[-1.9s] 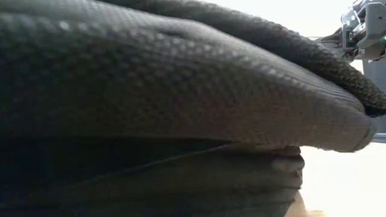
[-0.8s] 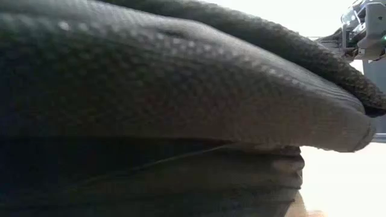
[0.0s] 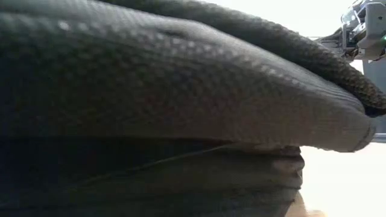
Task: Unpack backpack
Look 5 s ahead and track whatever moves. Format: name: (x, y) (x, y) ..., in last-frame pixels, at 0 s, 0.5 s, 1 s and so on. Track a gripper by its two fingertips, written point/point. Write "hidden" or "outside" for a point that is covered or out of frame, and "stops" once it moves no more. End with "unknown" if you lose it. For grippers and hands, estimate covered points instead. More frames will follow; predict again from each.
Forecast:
black backpack: (163, 112) (163, 112) (163, 111) (163, 111) (163, 111) (163, 110) (163, 110) (161, 111) (145, 118) (131, 126) (130, 125)
left gripper: outside outside outside outside outside outside outside outside (157, 105)/(163, 105) (195, 102)/(201, 100) (193, 64)/(199, 62)

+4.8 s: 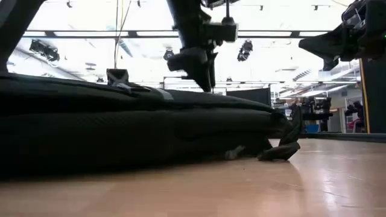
black backpack: (130, 125) (130, 125) (130, 125) (130, 125) (130, 125) (130, 125) (130, 125) (130, 125) (130, 125) (136, 125) (148, 125)
left gripper: (207, 92)/(213, 89) (173, 27)/(180, 26) (133, 13)/(137, 13) (96, 65)/(102, 63) (110, 69)/(115, 67) (119, 71)/(123, 70) (119, 72)/(123, 71) (120, 72)/(124, 70) (128, 77)/(132, 75) (139, 86)/(144, 85) (150, 96)/(156, 94)
right gripper: (299, 46)/(300, 42) (299, 44)/(300, 40) (299, 43)/(300, 39) (299, 43)/(300, 39) (299, 43)/(300, 39) (299, 43)/(300, 39) (299, 43)/(300, 39) (299, 43)/(300, 39) (302, 28)/(303, 24) (302, 24)/(303, 20) (298, 35)/(299, 31)

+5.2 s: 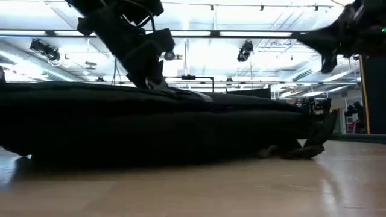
black backpack: (152, 125) (153, 125) (153, 125) (147, 123) (126, 118) (117, 114) (117, 111) (134, 111) (156, 100) (176, 81) (201, 70)
left gripper: (154, 99)/(161, 98) (172, 89)/(177, 86) (176, 81)/(181, 78) (178, 76)/(183, 72) (187, 50)/(193, 41) (177, 53)/(187, 46) (176, 74)/(188, 70) (188, 78)/(198, 75) (192, 52)/(200, 49) (191, 13)/(196, 11) outside
right gripper: (296, 39)/(297, 36) (291, 100)/(293, 96) (275, 106)/(279, 103) (264, 110)/(268, 108) (240, 77)/(243, 74) (227, 60)/(229, 56) (227, 58)/(229, 54) (229, 60)/(232, 56) outside outside outside

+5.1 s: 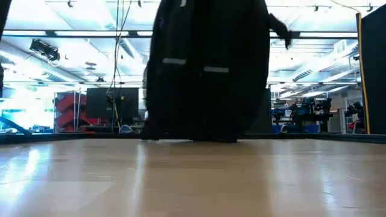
black backpack: (207, 68) (218, 86) (219, 94) (220, 104) (220, 118) (218, 119) (217, 119) (215, 118) (214, 118) (218, 120) (221, 121)
left gripper: outside (171, 40)/(178, 38) (168, 65)/(176, 62) (167, 69)/(176, 66) (166, 48)/(175, 45) (115, 73)/(122, 69) (116, 90)/(121, 86) (133, 87)/(136, 83) (133, 84)/(137, 79) (129, 77)/(132, 73) (125, 71)/(128, 67)
right gripper: outside (239, 37)/(244, 39) (270, 42)/(265, 28) (272, 52)/(265, 35) (231, 98)/(236, 100) (222, 99)/(227, 101) (219, 99)/(224, 101) (214, 97)/(219, 99) (212, 96)/(217, 97) (222, 101)/(227, 102) (232, 106)/(237, 108)

